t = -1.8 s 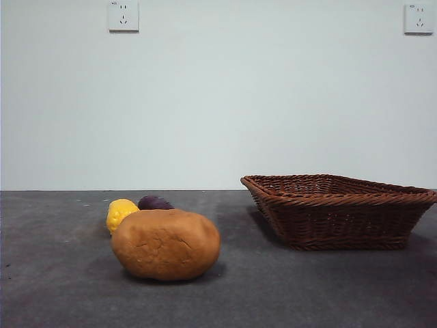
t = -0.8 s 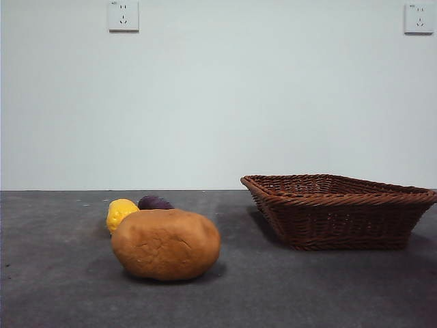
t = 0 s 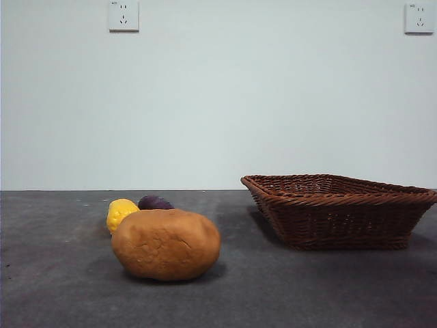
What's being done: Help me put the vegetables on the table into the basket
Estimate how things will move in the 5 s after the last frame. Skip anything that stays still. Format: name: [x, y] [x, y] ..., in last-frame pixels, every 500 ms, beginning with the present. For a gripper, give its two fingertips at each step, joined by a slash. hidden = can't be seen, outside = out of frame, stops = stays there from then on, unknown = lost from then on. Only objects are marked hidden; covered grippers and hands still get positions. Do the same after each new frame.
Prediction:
brown wicker basket: [339, 210] [339, 210] [339, 210] [339, 210] [338, 208] [343, 186] [354, 157] [356, 156] [356, 156] [353, 155] [308, 152]
yellow corn cob: [124, 218] [124, 218] [124, 218] [124, 218] [124, 218] [124, 218] [124, 218] [122, 218] [109, 218] [162, 142] [217, 96]
left gripper: outside [7, 147]/[4, 116] [31, 151]/[16, 125] [37, 162]/[17, 139] [22, 178]/[3, 158] [34, 177]/[49, 158] [66, 182]/[128, 166] [76, 211]/[139, 200] [82, 217]/[128, 211] [150, 138]/[176, 133] [203, 91]/[232, 85]
right gripper: outside [431, 132]/[436, 164] [389, 128]/[432, 160] [352, 150]/[417, 172] [348, 191]/[389, 194] [371, 172]/[382, 170] [382, 138]/[393, 136] [386, 136]/[396, 134] [386, 136]/[396, 134] [382, 136]/[392, 134] [336, 131]/[347, 130]

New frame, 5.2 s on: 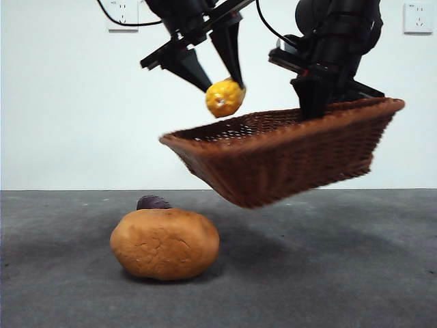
brown wicker basket: [282, 150] [286, 154] [328, 154] [348, 156] [350, 155] [350, 155] [350, 155] [328, 153] [288, 152] [298, 151] [333, 154]
yellow corn cob: [225, 98] [228, 138] [263, 155] [284, 157] [285, 158] [285, 158] [285, 158] [259, 158] [216, 153] [228, 151] [266, 157]
large brown potato: [165, 245] [165, 245] [165, 245] [165, 245] [165, 245] [165, 245] [168, 189] [277, 20] [279, 108] [272, 144] [308, 151]
left gripper: [211, 92]/[242, 88] [181, 108]/[232, 89] [163, 80]/[204, 40] [150, 170]/[178, 154] [155, 202]/[180, 201] [158, 237]/[181, 257] [158, 179]/[184, 192] [261, 32]/[298, 14] [254, 113]/[307, 111] [196, 106]/[265, 95] [131, 110]/[187, 98]
right gripper: [311, 128]/[321, 127] [312, 131]/[323, 129] [354, 135]/[364, 133] [375, 138]/[385, 136] [376, 137]/[386, 135] [376, 137]/[386, 135] [376, 137]/[386, 135] [353, 134]/[363, 132] [320, 128]/[330, 126] [327, 129]/[337, 127] [359, 135]/[369, 133]

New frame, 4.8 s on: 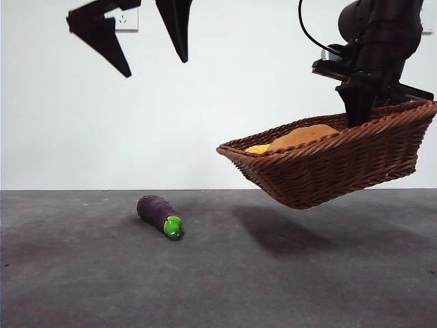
brown wicker basket: [330, 154] [338, 154] [340, 154] [342, 154] [344, 153] [335, 144] [298, 131] [258, 101] [296, 146] [324, 185] [342, 211]
yellow corn cob: [263, 157] [271, 158] [273, 159] [274, 159] [276, 160] hidden hidden hidden hidden hidden [285, 197]
large brown potato: [305, 150] [313, 152] [315, 152] [318, 152] [319, 151] [309, 139] hidden hidden [269, 135] [301, 177] [322, 204]
purple eggplant with green stem: [159, 216] [159, 216] [159, 216] [157, 216] [146, 216] [186, 115] [227, 55] hidden hidden hidden hidden
left gripper: [129, 76]/[185, 61] [134, 166]/[189, 160] [131, 186]/[185, 181] [126, 208]/[178, 204] [133, 216]/[167, 216] [181, 112]/[207, 108] [218, 54]/[247, 47] [198, 71]/[251, 50] [140, 19]/[162, 3] outside outside
right gripper: [356, 135]/[366, 133] [363, 136]/[374, 134] [365, 136]/[375, 134] [367, 136]/[377, 134] [368, 136]/[379, 134] [357, 130]/[368, 128] [319, 119]/[329, 117] [289, 97]/[299, 97] [323, 129]/[333, 128] [351, 173]/[361, 172] [357, 194]/[388, 198]

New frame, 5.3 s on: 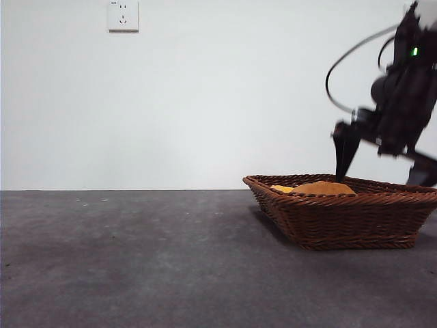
right gripper: [339, 183]/[404, 196] [421, 1]/[436, 20] outside outside [425, 16]/[436, 27] [406, 10]/[436, 17] [393, 5]/[436, 9] [390, 2]/[436, 6] outside outside outside

